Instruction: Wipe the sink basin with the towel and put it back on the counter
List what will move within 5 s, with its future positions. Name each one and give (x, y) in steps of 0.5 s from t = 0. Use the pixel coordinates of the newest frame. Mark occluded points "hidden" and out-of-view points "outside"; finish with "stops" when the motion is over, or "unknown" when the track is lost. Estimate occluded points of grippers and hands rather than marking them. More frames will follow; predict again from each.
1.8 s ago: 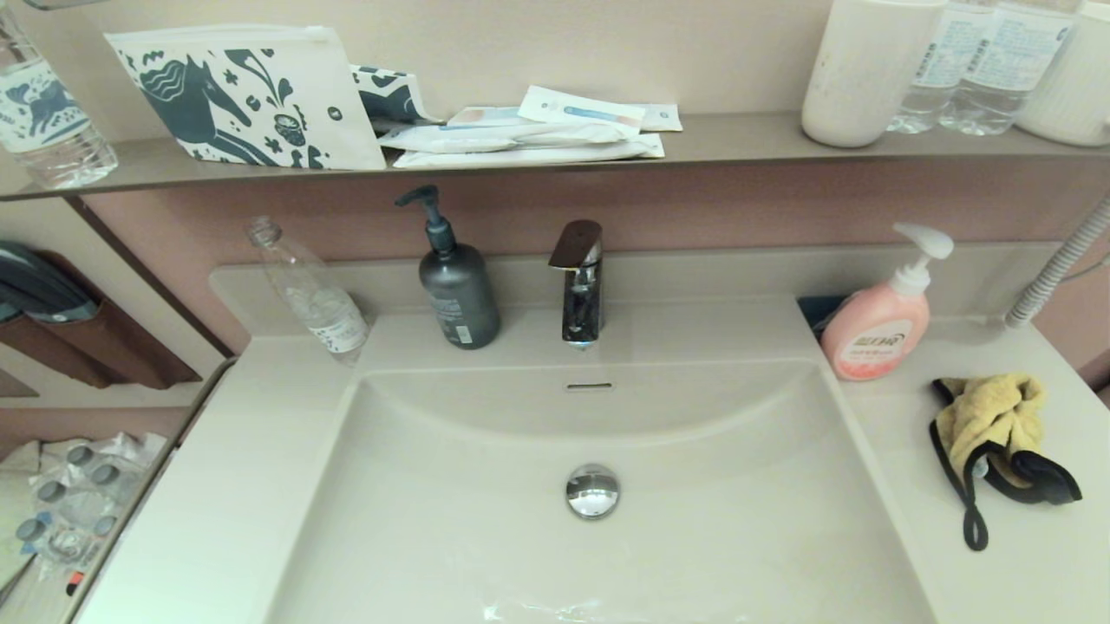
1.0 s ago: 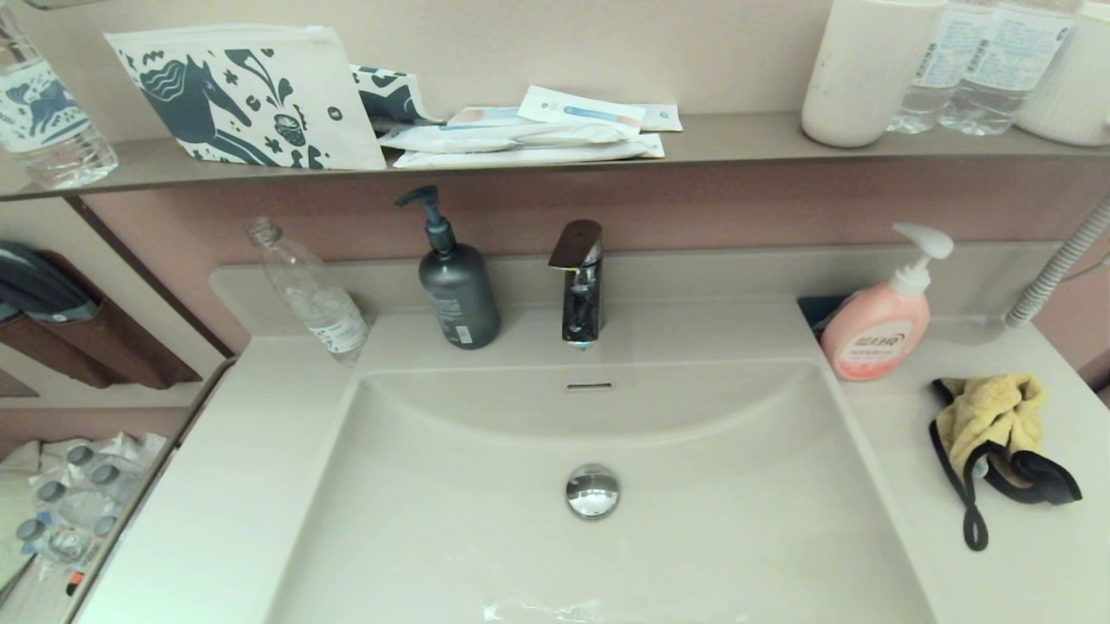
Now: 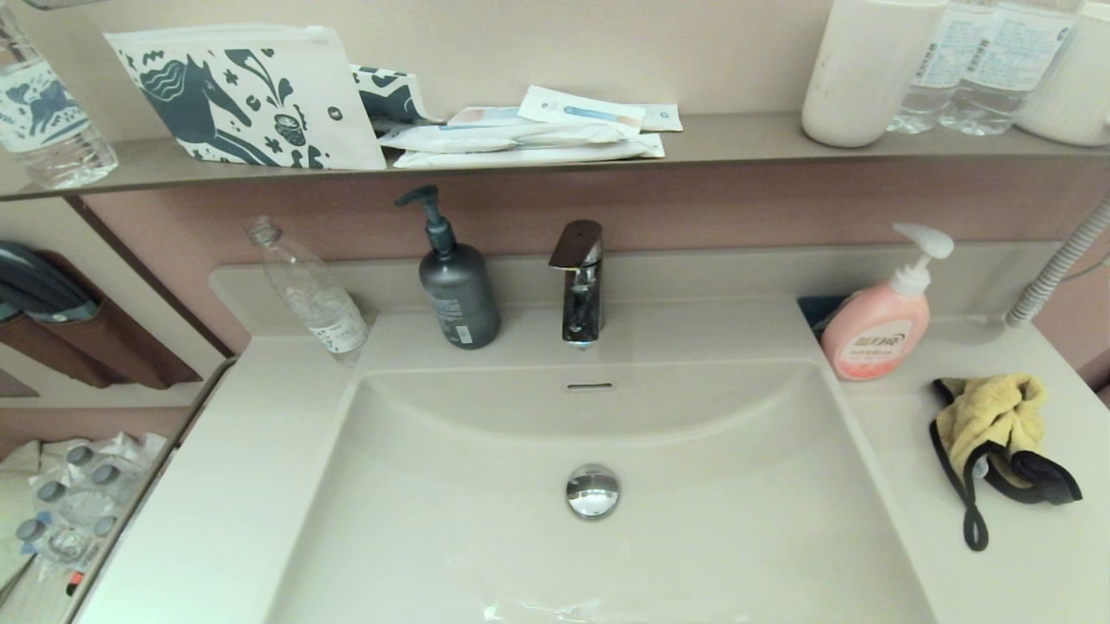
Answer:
robot's left gripper: outside outside (128, 430) (367, 356) (516, 311) (553, 304) (545, 274) (548, 251) (533, 247) (540, 225) (551, 222)

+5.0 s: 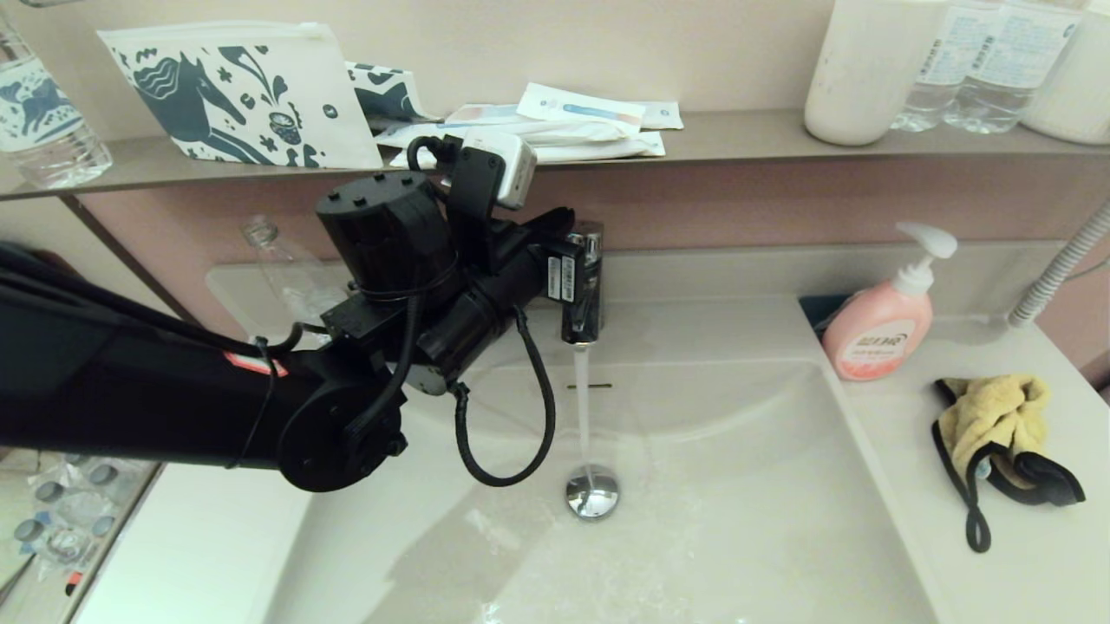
robot's left gripper: (551, 222) (544, 251) (512, 242) (399, 325) (109, 392) outside outside outside outside outside outside

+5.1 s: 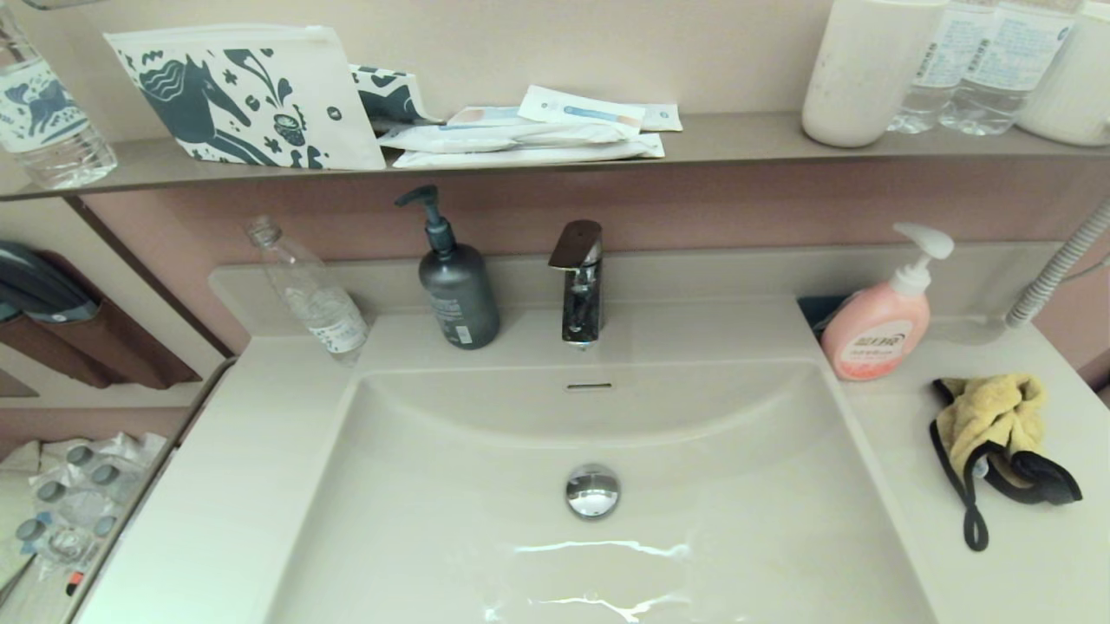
robot's right gripper: outside outside outside (1059, 400) (1039, 439) (1008, 427) (990, 405) (997, 409) (977, 402) (979, 412) (1033, 407)

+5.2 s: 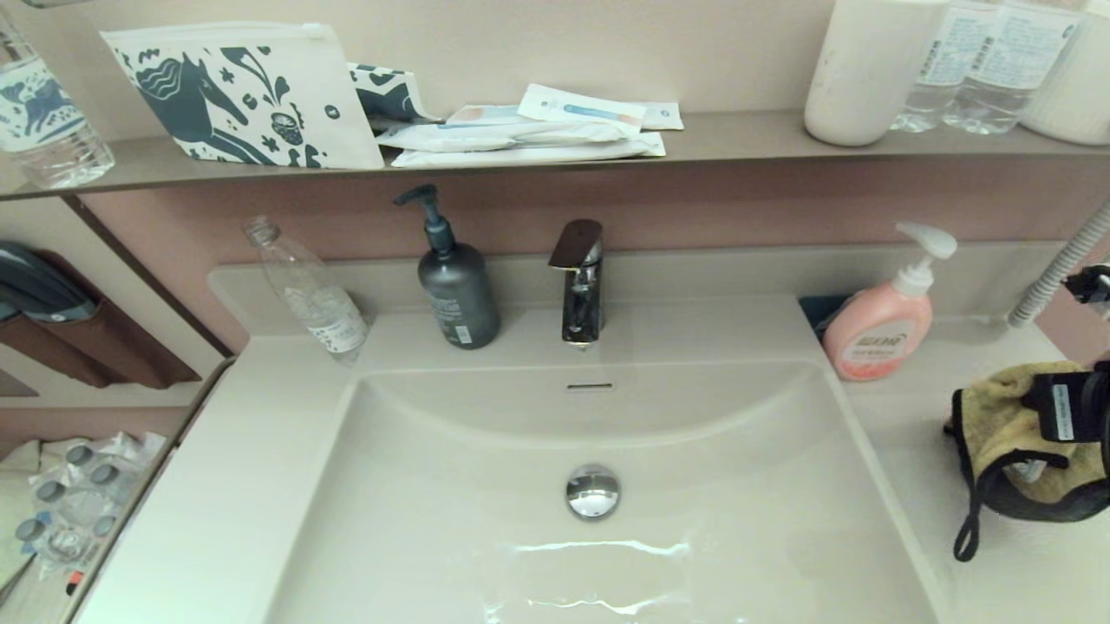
yellow towel with black trim: (1030, 442) (922, 429) (791, 455) (664, 496) (546, 529) (455, 571) (469, 581) (509, 583) (550, 586) (614, 560) (666, 510)
robot's right gripper: (1027, 403) (958, 376) (792, 407) (673, 446) (544, 483) (437, 526) (426, 551) (500, 544) (578, 560) (655, 549) (691, 501)

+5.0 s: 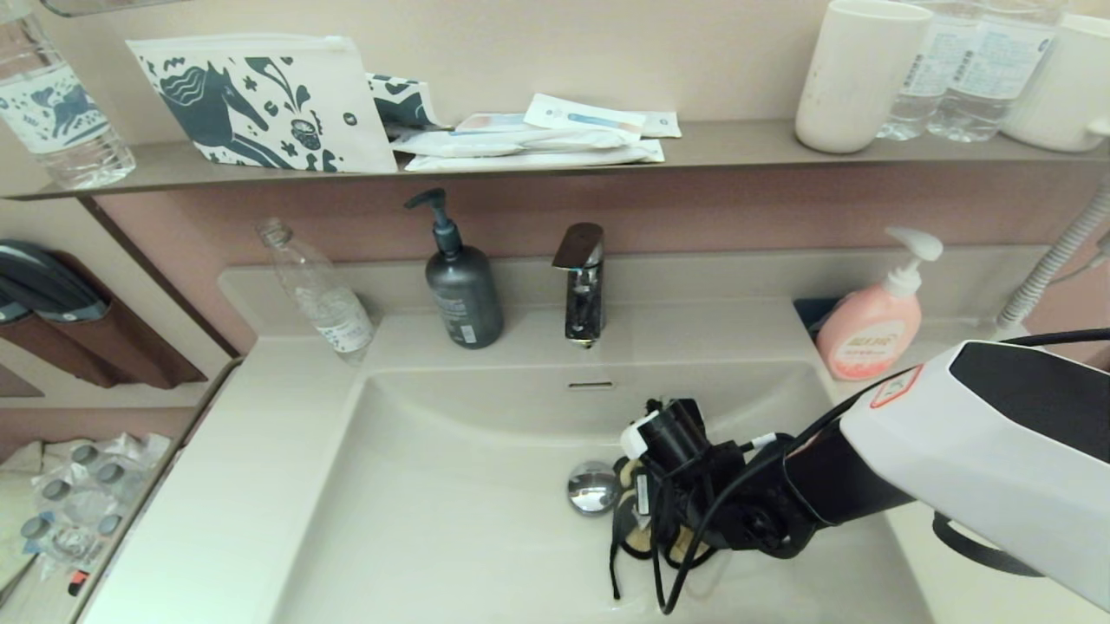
yellow towel with black trim: (666, 510) (660, 477) (607, 472) (583, 497) (563, 527) (549, 553) (622, 520) (688, 489) (649, 467) (614, 485) (580, 517)
robot's right gripper: (691, 501) (659, 461) (579, 462) (518, 490) (492, 533) (546, 565) (653, 532) (692, 475) (639, 435) (561, 437) (495, 478)

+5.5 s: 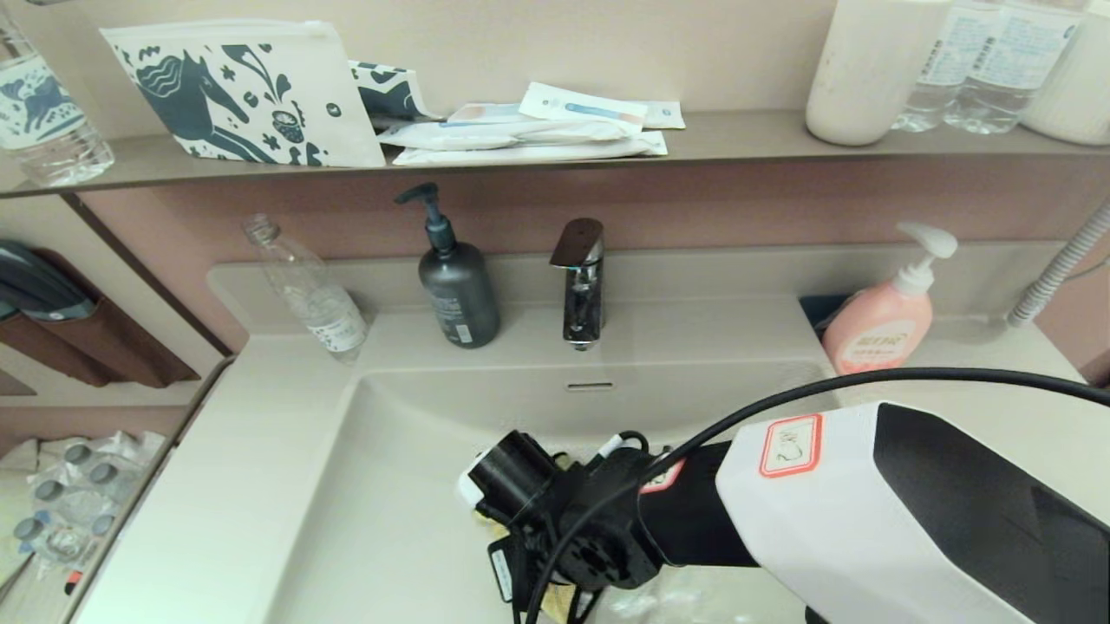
yellow towel with black trim: (545, 551) (653, 534) (685, 488) (619, 459) (598, 487) (577, 514) (569, 540) (645, 559) (703, 554) (747, 527) (774, 511)
round chrome drain stopper: hidden hidden (591, 491) (591, 493) (583, 533) (576, 572) (583, 607) (686, 612) (711, 605) (669, 590) (643, 581)
robot's right gripper: (526, 540) (649, 521) (672, 459) (593, 429) (518, 449) (503, 476) (535, 526) (633, 564) (708, 540) (743, 497) (791, 480)

